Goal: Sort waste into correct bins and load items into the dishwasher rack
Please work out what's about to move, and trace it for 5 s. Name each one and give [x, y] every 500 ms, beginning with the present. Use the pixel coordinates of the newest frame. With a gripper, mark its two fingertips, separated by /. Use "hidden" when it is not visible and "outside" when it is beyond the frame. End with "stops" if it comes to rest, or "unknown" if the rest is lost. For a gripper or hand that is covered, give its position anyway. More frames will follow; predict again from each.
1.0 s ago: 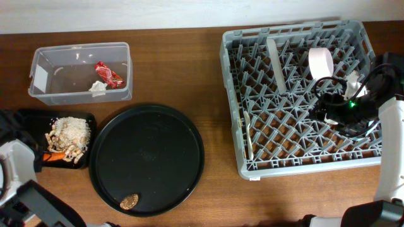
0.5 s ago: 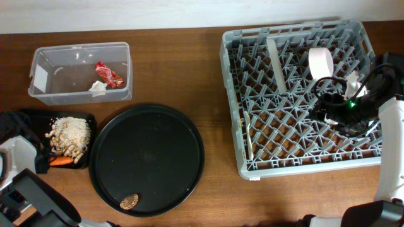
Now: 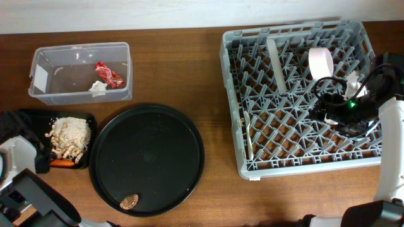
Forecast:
brown food scrap: [129, 201] [129, 201] [129, 201] [130, 200] [133, 194] [133, 190] hidden hidden hidden hidden [38, 141]
robot's left gripper: [44, 169]/[46, 157] [47, 160]/[50, 144] [110, 181]/[127, 164] [127, 212]/[143, 195] [130, 201]/[140, 191] [130, 188]/[136, 182] [81, 140]/[85, 132] [48, 150]/[51, 143] [47, 156]/[53, 140] [86, 113]/[102, 99] [140, 128]/[170, 133]
robot's right gripper: [310, 117]/[334, 128] [310, 117]/[334, 128] [310, 117]/[334, 128] [310, 117]/[334, 128] [310, 117]/[334, 128] [310, 117]/[334, 128] [310, 117]/[334, 128] [310, 117]/[334, 128] [310, 117]/[335, 128] [309, 116]/[335, 128] [276, 121]/[308, 122]

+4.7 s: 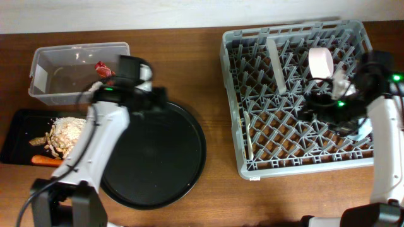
robot's left gripper: [142, 103]/[168, 102] [122, 121]/[156, 123] [111, 142]/[147, 145] [111, 143]/[147, 146] [111, 143]/[147, 146] [111, 143]/[147, 146] [111, 143]/[147, 146] [111, 143]/[147, 146] [100, 152]/[138, 153] [107, 143]/[142, 144] [111, 143]/[145, 146]
robot's right gripper: [296, 118]/[326, 126] [281, 117]/[313, 118] [294, 143]/[330, 142] [292, 142]/[327, 141] [294, 134]/[331, 130] [285, 133]/[321, 127] [279, 140]/[312, 135] stops

